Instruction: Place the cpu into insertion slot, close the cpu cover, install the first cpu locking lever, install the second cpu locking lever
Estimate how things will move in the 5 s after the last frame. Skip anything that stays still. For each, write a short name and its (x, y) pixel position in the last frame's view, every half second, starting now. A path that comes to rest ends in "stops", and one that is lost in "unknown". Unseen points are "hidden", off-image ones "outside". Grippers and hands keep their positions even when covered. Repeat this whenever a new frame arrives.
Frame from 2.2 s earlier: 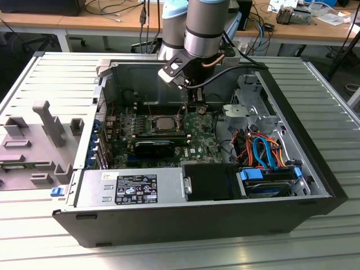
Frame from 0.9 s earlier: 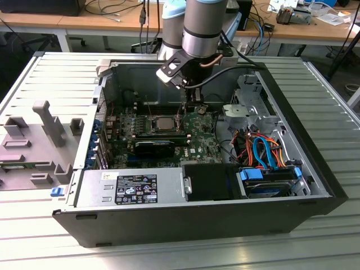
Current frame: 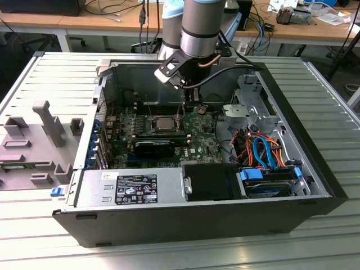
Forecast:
metal CPU socket cover: (179, 114) (179, 114) (179, 114) (178, 114) (178, 114) (178, 114) (177, 114) (173, 117) (165, 123) stops

